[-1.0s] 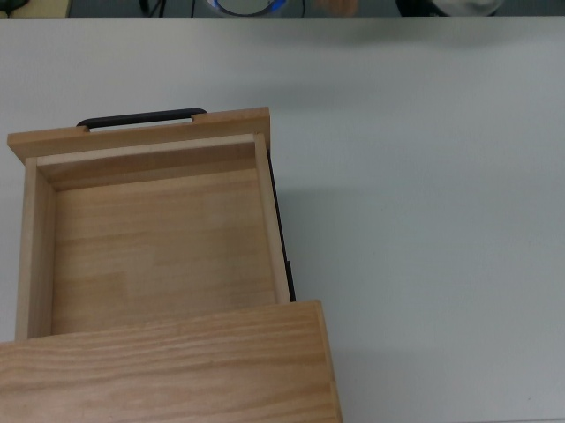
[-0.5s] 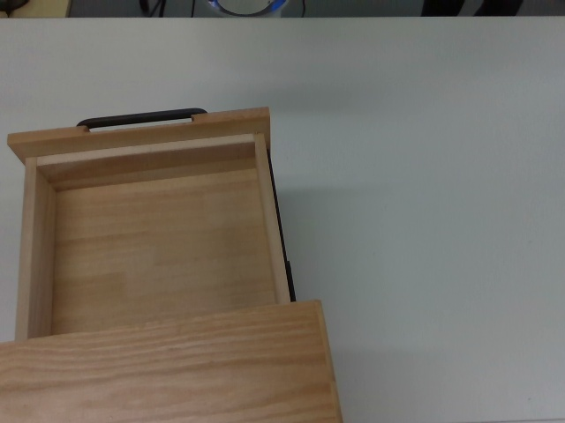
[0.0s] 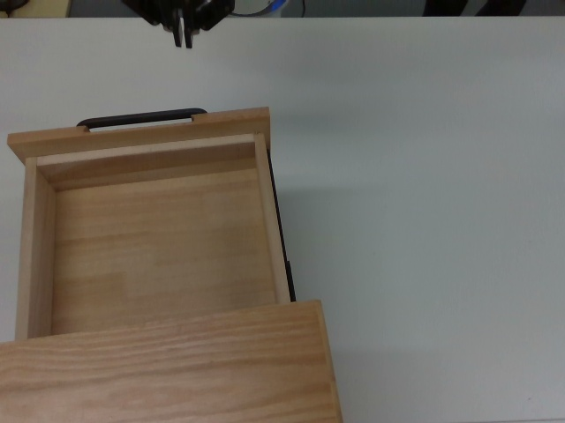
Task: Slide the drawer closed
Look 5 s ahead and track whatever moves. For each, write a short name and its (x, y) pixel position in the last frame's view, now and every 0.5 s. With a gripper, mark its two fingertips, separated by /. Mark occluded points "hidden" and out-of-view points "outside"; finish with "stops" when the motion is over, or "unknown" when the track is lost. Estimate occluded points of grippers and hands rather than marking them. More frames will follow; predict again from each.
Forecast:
wooden drawer with black handle: (152, 231) (152, 231) (154, 291) (157, 380) (159, 421) stops
gripper: (181, 48)/(190, 49) (185, 110)/(185, 110) (179, 157)/(180, 157) (173, 269)/(174, 269) (175, 308)/(176, 308) (173, 263)/(174, 263) (205, 89)/(205, 89) outside outside outside/(188, 1) outside

